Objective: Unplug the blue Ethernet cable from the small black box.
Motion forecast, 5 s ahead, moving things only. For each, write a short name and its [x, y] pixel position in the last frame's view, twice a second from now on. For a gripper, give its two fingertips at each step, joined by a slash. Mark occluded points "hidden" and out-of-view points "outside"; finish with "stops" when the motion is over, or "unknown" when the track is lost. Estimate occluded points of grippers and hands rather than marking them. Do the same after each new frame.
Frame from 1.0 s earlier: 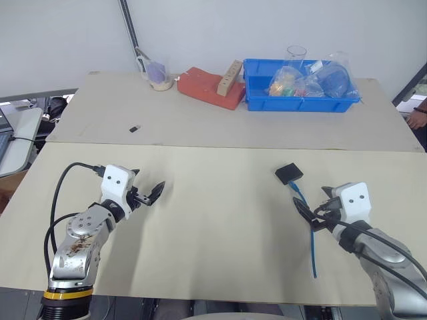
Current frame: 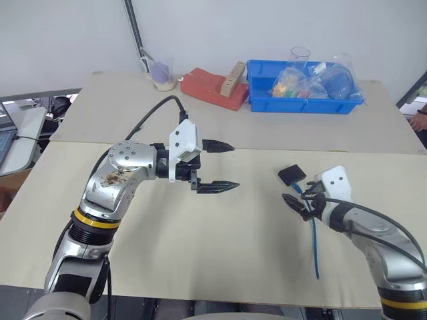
small black box: [292, 175] [293, 174] [272, 162] [217, 132] [202, 124] [205, 125] [209, 130] stops
blue Ethernet cable: [313, 227] [313, 226] [300, 203] [267, 146] [258, 133] [261, 134] [267, 141] [268, 142] [268, 141] [266, 137] [266, 136]
left gripper: [235, 149]/[240, 185] [226, 150]/[234, 184] [215, 140]/[225, 171] [195, 116]/[208, 141] [198, 119]/[204, 134] [203, 122]/[207, 132] [207, 126]/[210, 136] stops
right gripper: [282, 194]/[307, 183] [286, 190]/[300, 184] [276, 171]/[279, 171] [230, 132]/[231, 138] [217, 122]/[218, 129] [220, 122]/[221, 131] [234, 122]/[237, 148] [232, 128]/[232, 150] [228, 129]/[226, 145] [229, 130]/[228, 138] [230, 131]/[229, 137]

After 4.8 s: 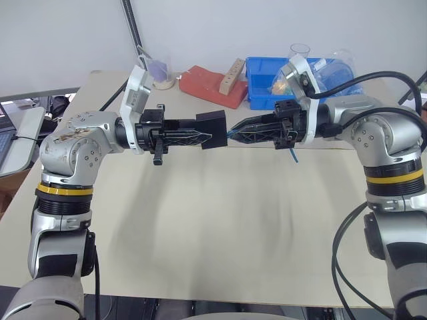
small black box: [211, 129] [211, 129] [211, 129] [210, 133] [204, 131] [210, 149] [210, 158] [186, 155] [145, 147] [142, 154] [150, 157]
blue Ethernet cable: [266, 136] [268, 136] [268, 135] [277, 134] [296, 155] [318, 177] [323, 187] [324, 192] stops
left gripper: [209, 125]/[212, 136] [209, 125]/[212, 136] [208, 125]/[212, 135] [208, 128]/[210, 139] [201, 126]/[204, 137] [207, 146]/[211, 155] [209, 155]/[212, 165] [185, 152]/[189, 160] [144, 145]/[150, 151] [140, 153]/[146, 157] [145, 158]/[158, 163]
right gripper: [230, 130]/[228, 137] [232, 131]/[230, 139] [233, 132]/[230, 139] [244, 131]/[241, 138] [264, 150]/[261, 155] [287, 158]/[284, 162] [296, 164]/[283, 169] [280, 153]/[262, 169] [241, 134]/[230, 164] [232, 138]/[220, 168] [241, 137]/[226, 164]

